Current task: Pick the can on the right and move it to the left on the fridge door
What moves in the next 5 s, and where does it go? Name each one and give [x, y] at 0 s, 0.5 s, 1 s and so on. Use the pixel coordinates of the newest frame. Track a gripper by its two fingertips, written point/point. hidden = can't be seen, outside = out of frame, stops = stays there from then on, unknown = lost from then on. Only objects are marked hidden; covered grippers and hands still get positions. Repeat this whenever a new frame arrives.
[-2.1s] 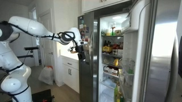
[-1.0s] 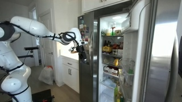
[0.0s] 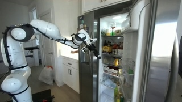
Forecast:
gripper: [101, 59]/[99, 59] [106, 59]/[106, 59] [110, 59]/[111, 59] [116, 60]/[117, 60] [123, 62]/[123, 62] [127, 63]/[127, 63] [130, 65]/[130, 64] [134, 64]/[133, 64] [138, 66]/[137, 66] [140, 67]/[138, 66] [141, 71]/[139, 70]

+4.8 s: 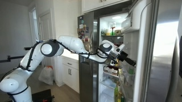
blue and silver can: [134, 70] [134, 70] [135, 70] [135, 70] [135, 68] [135, 63] [135, 58] [135, 54] [134, 51] [131, 52] [130, 53]
gripper: [140, 69]/[139, 68] [141, 71]/[139, 70] [142, 70]/[140, 69] [142, 70]/[140, 69] [141, 67]/[140, 66] [142, 60]/[141, 60] [141, 54]/[140, 54] [141, 47]/[140, 48] [138, 45]/[137, 46] [133, 46]/[132, 46] [132, 48]/[130, 49]

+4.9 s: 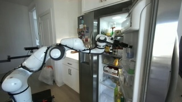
blue and silver can: [130, 52] [130, 56] [129, 59] [128, 61] stops
gripper: [132, 47]/[130, 48] [133, 51]/[131, 51] [133, 55]/[131, 55] [132, 57]/[130, 57] [131, 58]/[129, 58] [131, 57]/[129, 57] [131, 55]/[128, 55] [130, 51]/[128, 52] [127, 49]/[124, 50] [124, 45]/[120, 46] [118, 44]/[114, 45]

